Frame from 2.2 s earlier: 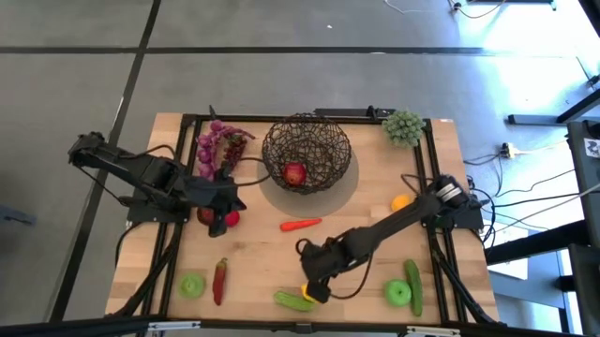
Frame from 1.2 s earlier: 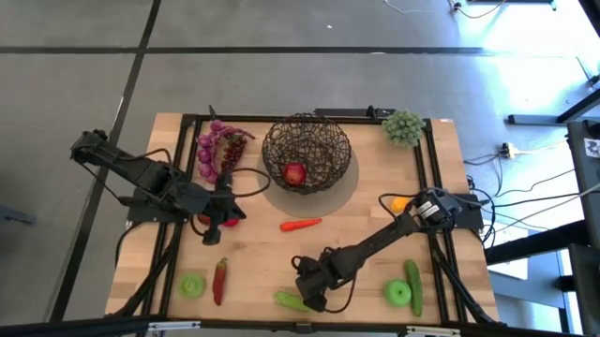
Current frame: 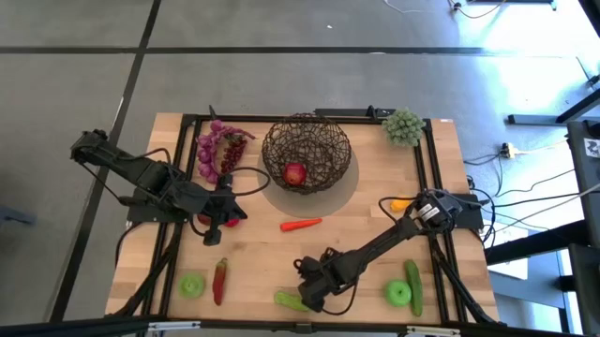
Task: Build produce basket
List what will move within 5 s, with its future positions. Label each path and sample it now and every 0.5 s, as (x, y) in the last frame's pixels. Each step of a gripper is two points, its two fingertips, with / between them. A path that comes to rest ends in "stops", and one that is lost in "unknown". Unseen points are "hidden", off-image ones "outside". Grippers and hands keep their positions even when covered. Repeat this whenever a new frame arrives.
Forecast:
yellow lemon: hidden hidden hidden hidden hidden (320, 168) (316, 174) (314, 178) stops
robot's left gripper: (248, 218)/(248, 218) (248, 218)/(248, 218) (249, 215)/(249, 215) (250, 195)/(250, 195) (251, 188)/(251, 188) (252, 179)/(252, 179) (252, 168)/(252, 168) stops
robot's right gripper: (309, 288)/(319, 268) (311, 281)/(317, 270) (308, 272)/(315, 261) (301, 238)/(311, 230) (301, 180)/(312, 175) (310, 167)/(319, 162) (309, 182)/(318, 178) (306, 187)/(317, 182) stops

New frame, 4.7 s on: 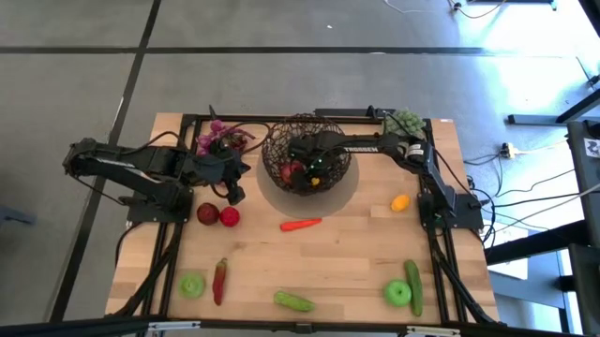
robot's left gripper: (252, 167)/(252, 167) (252, 167)/(252, 167) (251, 167)/(251, 167) (249, 168)/(249, 168) (242, 169)/(242, 169) (231, 188)/(231, 188) (229, 201)/(229, 201) stops
robot's right gripper: (307, 186)/(319, 181) (306, 186)/(318, 181) (305, 185)/(318, 180) (307, 182)/(320, 177) (300, 181)/(313, 173) (287, 213)/(294, 198) (294, 250)/(296, 233) (296, 244)/(298, 228) (301, 232)/(303, 217) (303, 236)/(303, 226) (301, 235)/(301, 233)

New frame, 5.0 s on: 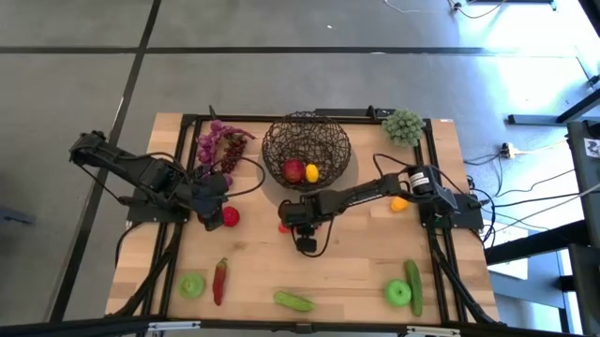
orange carrot: (299, 227) (290, 239) (284, 218) (292, 174) (300, 143) (310, 149) (316, 158) stops
robot's left gripper: (229, 201)/(229, 201) (229, 201)/(229, 201) (229, 201)/(229, 201) (231, 196)/(231, 196) (233, 187)/(233, 187) (233, 183)/(233, 183) (233, 179)/(233, 179) (233, 178)/(233, 178) (233, 178)/(233, 178) (233, 179)/(233, 179) (233, 183)/(233, 183)
robot's right gripper: (301, 235)/(301, 233) (290, 242)/(291, 240) (285, 222)/(285, 220) (288, 178)/(289, 176) (300, 145)/(301, 144) (310, 150)/(310, 149) (316, 162)/(317, 161) (312, 166)/(316, 162) (312, 167)/(317, 162) (311, 164)/(316, 158) (299, 179)/(303, 172)

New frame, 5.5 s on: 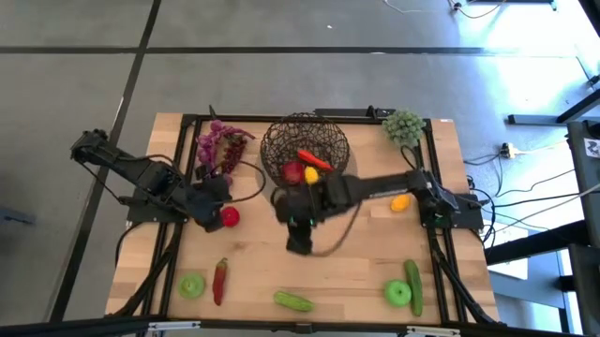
light green gourd: (293, 301) (293, 301) (293, 301) (293, 301) (293, 301) (293, 301) (293, 301) (293, 301) (293, 301) (294, 289) (294, 281)
robot's left gripper: (234, 199)/(234, 199) (234, 213)/(234, 213) stops
robot's right gripper: (292, 232)/(294, 222) (291, 294)/(292, 283) (299, 308)/(302, 298) (300, 303)/(302, 294) (299, 303)/(302, 294) (295, 306)/(298, 294) (293, 308)/(297, 296) (293, 308)/(298, 297) (293, 306)/(299, 295) (294, 292)/(300, 281) (292, 284)/(299, 274)

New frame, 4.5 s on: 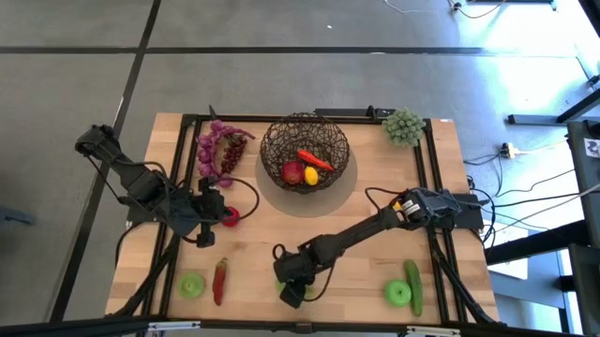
light green gourd: (294, 289) (294, 281) (294, 279) (294, 281) (292, 282) (291, 283) (291, 283) (293, 270) (297, 251) (302, 212) (306, 166)
robot's left gripper: (234, 216)/(234, 216) (234, 216)/(234, 216) (234, 216)/(234, 216) (234, 216)/(234, 216) (234, 216)/(234, 216) (234, 216)/(234, 216) (234, 216)/(234, 216) (234, 215)/(234, 215) (237, 209)/(237, 209) (240, 198)/(240, 198) (243, 181)/(243, 181)
robot's right gripper: (294, 292)/(300, 281) (292, 284)/(299, 274) (293, 283)/(299, 272) (293, 286)/(299, 275) (289, 289)/(295, 278) (290, 286)/(294, 278) (291, 283)/(293, 279) (295, 273)/(298, 270) (299, 254)/(301, 250) (302, 229)/(303, 225) (306, 169)/(308, 166)

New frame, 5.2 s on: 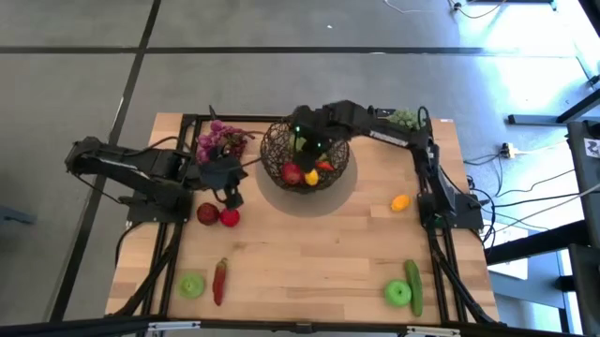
robot's left gripper: (250, 174)/(250, 174) (252, 154)/(252, 154) (252, 154)/(252, 154) (252, 154)/(252, 154) (249, 155)/(249, 155) (232, 162)/(232, 162) (225, 186)/(225, 186) (220, 197)/(220, 197) (218, 206)/(218, 206) stops
robot's right gripper: (309, 153)/(311, 150) (315, 139)/(317, 136) (315, 151)/(317, 149) (314, 155)/(318, 151) (314, 152)/(320, 147) (315, 142)/(320, 136) (308, 176)/(309, 167) (304, 209)/(301, 200) (295, 206)/(292, 197) (292, 198)/(289, 188) (285, 197)/(282, 187)

